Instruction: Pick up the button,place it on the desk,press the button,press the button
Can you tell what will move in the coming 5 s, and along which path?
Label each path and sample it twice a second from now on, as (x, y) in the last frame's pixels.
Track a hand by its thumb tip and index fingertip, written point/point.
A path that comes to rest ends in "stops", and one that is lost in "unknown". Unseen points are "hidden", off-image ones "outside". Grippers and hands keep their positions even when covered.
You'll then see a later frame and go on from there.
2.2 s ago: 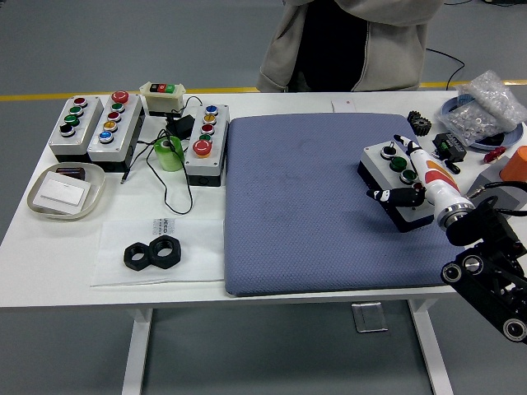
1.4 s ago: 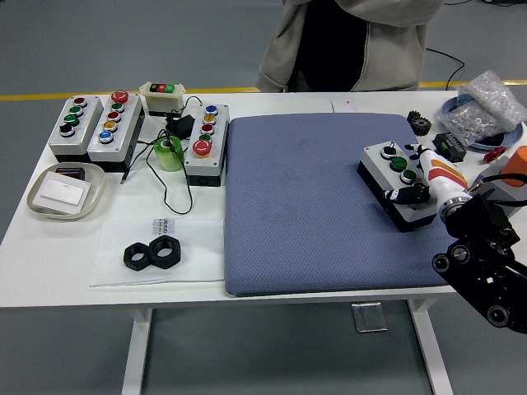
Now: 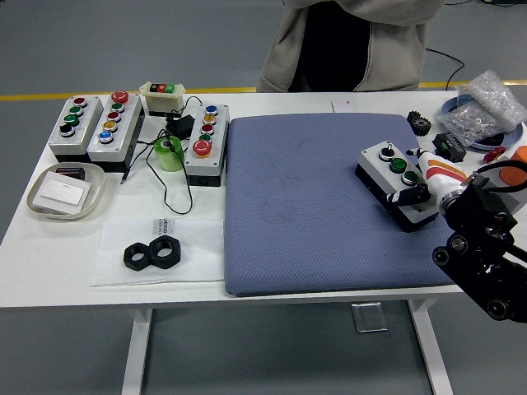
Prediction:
grey four-button control box: (398, 186) (397, 185) (391, 184) (356, 199) (330, 222) (327, 229) (331, 229) stops
white and black robot hand: (386, 198)/(407, 152) (386, 196)/(405, 154) (381, 196)/(397, 153) (354, 217)/(352, 167) (339, 242)/(317, 194) (338, 247)/(313, 203) (341, 246)/(314, 195) (345, 244)/(315, 185) (362, 213)/(348, 137) (387, 200)/(373, 163) (388, 215)/(369, 200)

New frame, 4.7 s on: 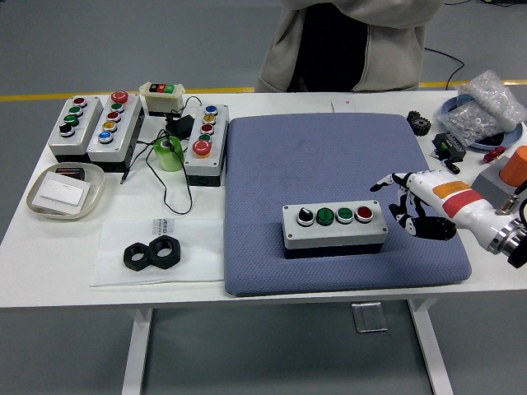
white and black robot hand: (390, 207)/(371, 189) (386, 221)/(368, 207) (381, 225)/(366, 210) (379, 226)/(366, 210) (379, 233)/(364, 215) (370, 228)/(353, 212) (364, 226)/(347, 210) (363, 229)/(346, 212) (376, 199)/(358, 176) (407, 157)/(413, 114) (449, 153)/(470, 108)

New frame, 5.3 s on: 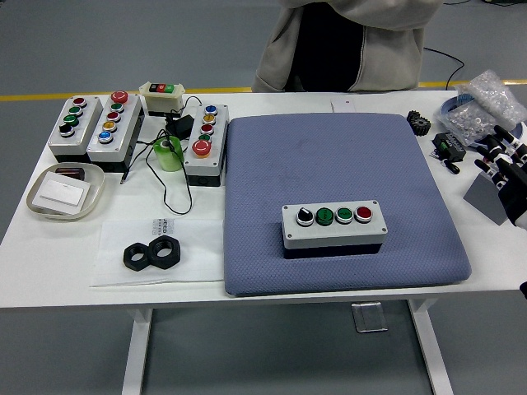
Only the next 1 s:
white and black robot hand: (476, 162)/(496, 128) (470, 170)/(489, 138) (468, 172)/(486, 140)

